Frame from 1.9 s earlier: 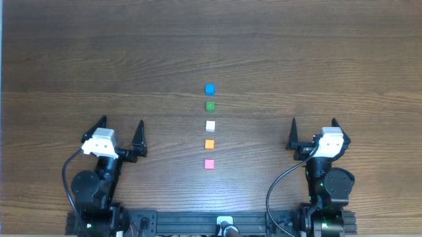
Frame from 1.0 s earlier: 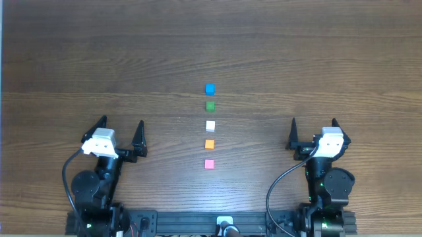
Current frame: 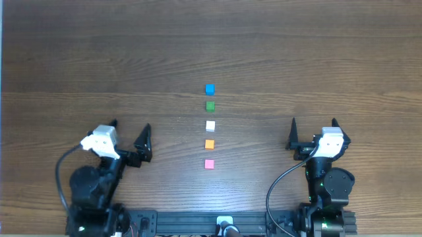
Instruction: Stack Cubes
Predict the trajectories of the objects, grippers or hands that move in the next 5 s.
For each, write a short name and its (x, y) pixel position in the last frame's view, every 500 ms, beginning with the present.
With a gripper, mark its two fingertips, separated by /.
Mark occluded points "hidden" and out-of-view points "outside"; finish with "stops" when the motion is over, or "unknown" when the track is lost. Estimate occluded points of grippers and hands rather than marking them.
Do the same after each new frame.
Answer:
left gripper: (116, 119)/(148, 123) (132, 115)/(164, 118) (193, 113)/(206, 124) (203, 159)/(226, 159) (202, 161)/(226, 161) (201, 164)/(226, 164) (200, 166)/(225, 166) (204, 165)/(217, 165) (205, 164)/(215, 164) (206, 162)/(215, 162) (207, 152)/(216, 152)

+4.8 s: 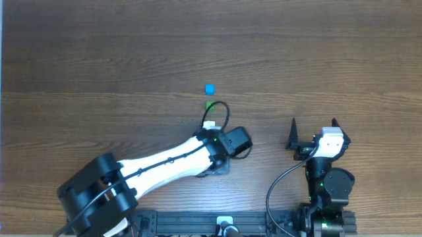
left gripper: (207, 161)/(216, 161) (207, 137)/(216, 137) (207, 123)/(216, 123) (206, 123)/(215, 123) (205, 123)/(215, 123) (205, 123)/(214, 123) (205, 124)/(214, 124) (205, 124)/(214, 124) (205, 124)/(215, 124) (207, 132)/(221, 132) (208, 142)/(228, 142)

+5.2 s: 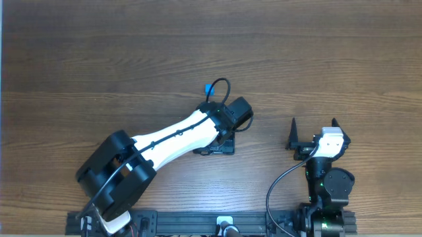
left gripper: (204, 144)/(224, 144) (203, 146)/(222, 146) (205, 144)/(217, 144) (205, 145)/(215, 144) (205, 145)/(215, 144) (206, 145)/(215, 144) (205, 141)/(214, 140) (205, 115)/(214, 114) (206, 118)/(216, 118) stops

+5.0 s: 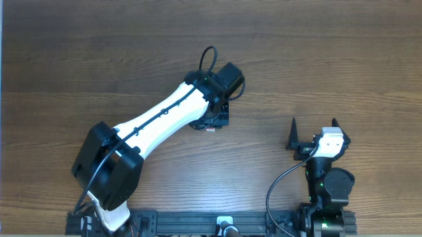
left gripper: (206, 118)/(215, 118) (206, 118)/(215, 118) (206, 120)/(215, 120) (199, 113)/(221, 112) (157, 104)/(187, 99) (92, 93)/(128, 82) (64, 110)/(106, 105) (96, 113)/(134, 117) (112, 115)/(147, 123) stops

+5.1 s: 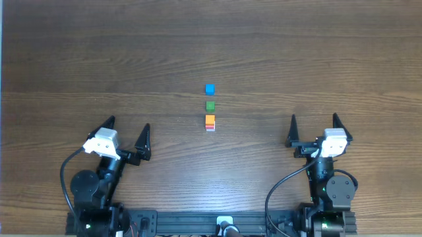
right gripper: (293, 114)/(335, 113) (306, 91)/(354, 88) (255, 58)/(300, 58) (197, 87)/(235, 85) (194, 96)/(231, 94) (196, 105)/(228, 103) (203, 106)/(219, 105) (206, 106)/(216, 104) (206, 105)/(216, 104) (205, 97)/(215, 96) (201, 100)/(211, 99)

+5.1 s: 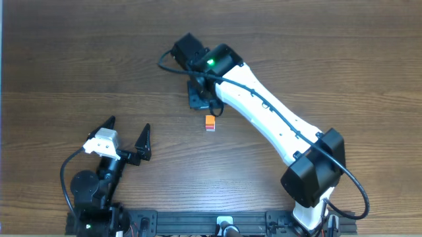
right gripper: (200, 101)/(210, 100) (202, 113)/(212, 111) (206, 117)/(215, 115) (206, 116)/(215, 115) (203, 117)/(218, 116) (197, 108)/(227, 107) (196, 93)/(230, 92) (198, 86)/(228, 84) (202, 90)/(222, 88) (204, 87)/(221, 85) (206, 85)/(219, 83)

